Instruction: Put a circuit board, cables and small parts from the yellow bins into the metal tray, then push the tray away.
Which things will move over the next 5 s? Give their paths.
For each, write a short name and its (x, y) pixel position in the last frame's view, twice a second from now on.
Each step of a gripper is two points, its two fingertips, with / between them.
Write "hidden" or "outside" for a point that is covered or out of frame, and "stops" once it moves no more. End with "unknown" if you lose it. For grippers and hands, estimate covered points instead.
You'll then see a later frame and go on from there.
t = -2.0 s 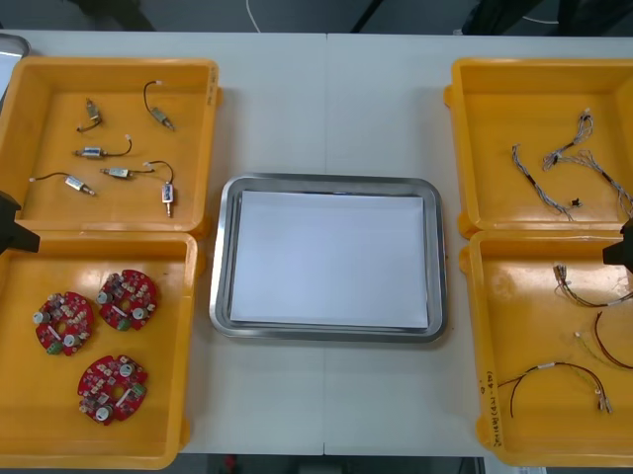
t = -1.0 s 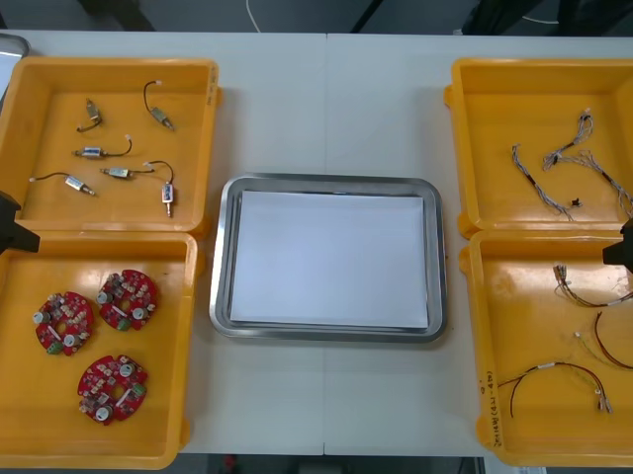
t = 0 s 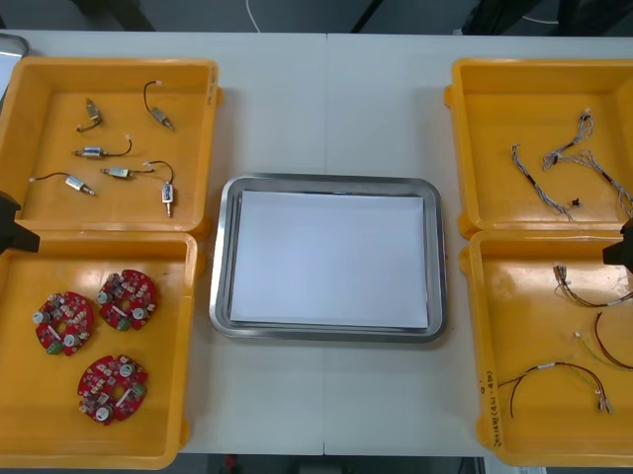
robot's left gripper: (34, 248)/outside (34, 248)/outside (34, 248)/outside (34, 248)/outside (34, 248)/outside (34, 255)/outside (17, 289)/outside (20, 282)/outside (19, 285)/outside (34, 289)/(8, 275) (42, 304)/(17, 290)
robot's right gripper: (604, 258)/outside (604, 258)/outside (604, 258)/outside (604, 258)/outside (606, 258)/outside (628, 271)/outside outside outside outside outside outside

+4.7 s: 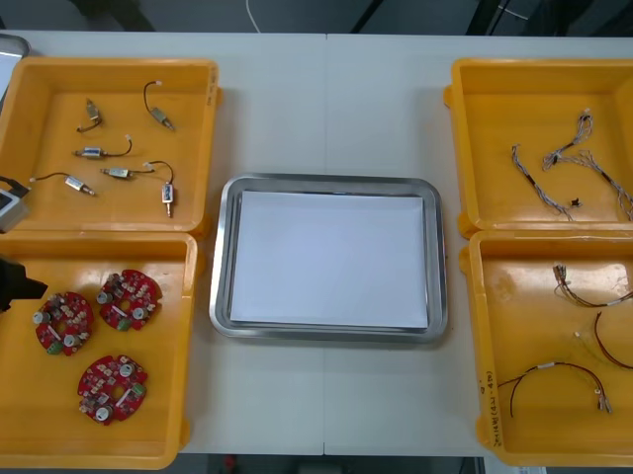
red round circuit board: (63, 323) (63, 323) (63, 323) (63, 323) (63, 323) (65, 316) (68, 308) (59, 305) (38, 291) (33, 275) (88, 255)
red, black and yellow cable: (615, 353) (615, 353) (615, 353) (615, 353) (615, 353) (615, 353) (613, 355) (614, 354) (620, 348) (624, 336) (622, 299)
robot's left gripper: (44, 291)/(19, 277) (44, 307)/(19, 293) (52, 317)/(28, 304) (58, 324)/(34, 311) (61, 330)/(37, 318) (62, 328)/(38, 315) (55, 318)/(48, 314) (41, 325)/(34, 321) (13, 304)/(5, 299) outside (42, 258)/(33, 254)
robot's right gripper: outside (623, 338)/outside (620, 341)/outside (616, 348)/(630, 381) (618, 352)/(631, 386) (620, 352)/outside (626, 367)/(627, 367) (630, 358)/(630, 358) outside outside outside

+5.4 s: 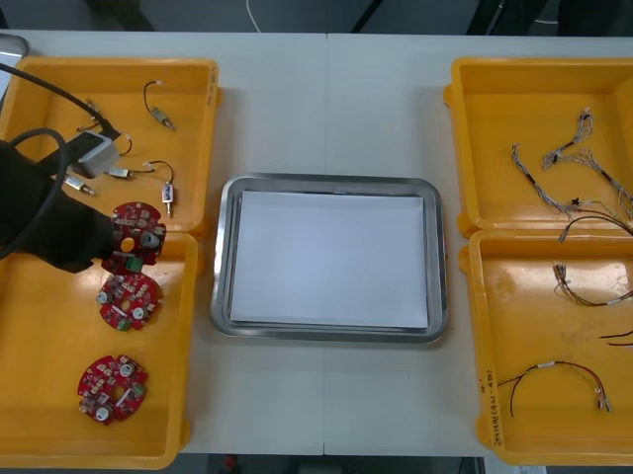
red round circuit board: (132, 238) (209, 236) (241, 255) (266, 271) (270, 276) (272, 278) stops
red, black and yellow cable: (619, 269) (610, 271) (612, 272) (614, 271) (616, 269) (608, 269) (593, 269) (578, 269) (527, 267) (443, 271) (417, 286)
robot's left gripper: (109, 253)/(100, 248) (190, 252)/(180, 249) (225, 273)/(216, 269) (249, 285)/(239, 281) (253, 291)/(244, 287) (255, 294)/(246, 290) (267, 297)/(238, 286) (265, 291)/(235, 281) (236, 250)/(202, 247) (158, 194)/(120, 198) (66, 166)/(26, 179)
robot's right gripper: outside (622, 272)/(622, 272) (624, 273)/(625, 273) (626, 271)/(627, 271) (631, 267)/(631, 267) (630, 269)/(631, 268) (627, 271)/(628, 271) (606, 269)/(607, 268) (539, 260)/(539, 260) (442, 263)/(442, 263) (429, 277)/(429, 276)

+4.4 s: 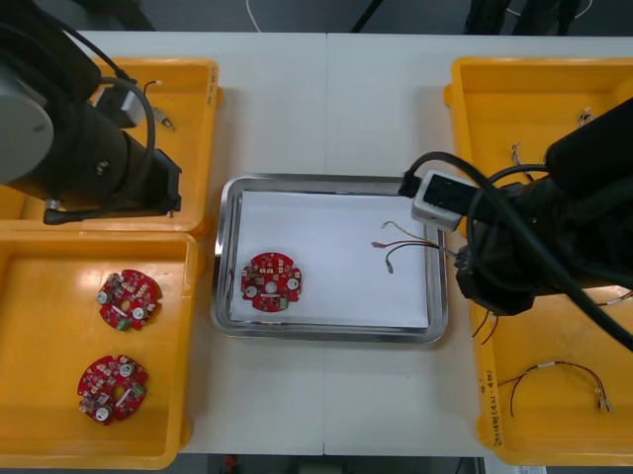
red, black and yellow cable: (449, 268) (419, 284) (407, 293) (391, 290) (379, 290) (373, 294) (370, 298) stops
small silver solenoid with wire: hidden (71, 183) (71, 183) (71, 183) (71, 183) (71, 183) (71, 183) (73, 184) (72, 170) (88, 156) (114, 149)
robot's left gripper: (175, 206)/(138, 209) (78, 165)/(38, 176) (49, 141)/(15, 159) (50, 128)/(21, 149) (78, 154)/(54, 175) (93, 177)/(69, 196) (89, 179)/(66, 198) (83, 186)/(77, 191) (83, 175)/(76, 180) (81, 160)/(72, 164) (125, 148)/(115, 151)
robot's right gripper: (461, 263)/(461, 262) (428, 276)/(428, 275) (416, 284)/(416, 283) (395, 275)/(395, 275) (389, 279)/(389, 279) (383, 284)/(383, 282) (383, 298)/(383, 266) (399, 293)/(399, 260) (414, 241)/(420, 205) (469, 176)/(485, 139) (558, 145)/(586, 115)

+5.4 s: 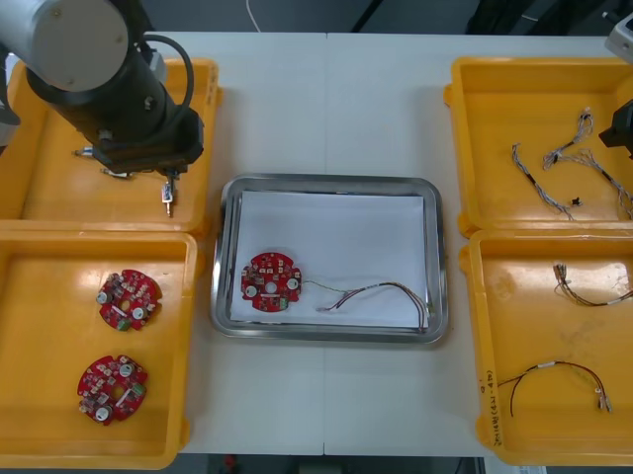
small silver solenoid with wire: (168, 169) (223, 195) (244, 217) (247, 219) stops
robot's left gripper: (182, 170)/(172, 172) (238, 197)/(228, 197) (256, 220)/(247, 219) (263, 227)/(254, 226) (264, 225)/(255, 225) (277, 225)/(248, 224) (276, 226)/(245, 228) (252, 195)/(218, 199) (189, 162)/(152, 170) (134, 136)/(97, 140) (114, 103)/(79, 111)
robot's right gripper: (604, 140)/outside (608, 164)/outside (600, 169)/(631, 154) (594, 175)/(627, 166) (590, 159)/(626, 160) (613, 170)/outside (615, 175)/outside (609, 174)/outside (598, 182)/(624, 169) (599, 186)/(625, 173) (595, 190)/(620, 177)

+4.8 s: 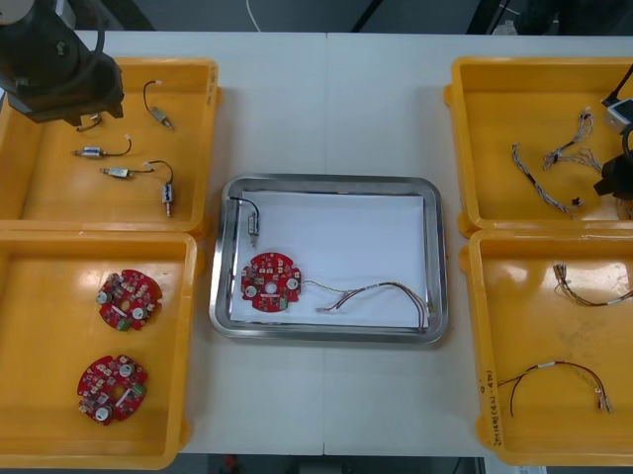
small silver solenoid with wire: (92, 115) (92, 115) (92, 115) (92, 115) (92, 115) (92, 115) hidden hidden hidden hidden (75, 93)
robot's left gripper: (117, 115)/(81, 123) (107, 89)/(75, 97) (95, 72)/(65, 81) (93, 78)/(63, 86) (97, 94)/(70, 103) (110, 106)/(83, 114) (118, 113)/(91, 119) (103, 111)/(96, 112) (112, 116)/(105, 118) (103, 107)/(95, 109) (83, 97)/(75, 98)

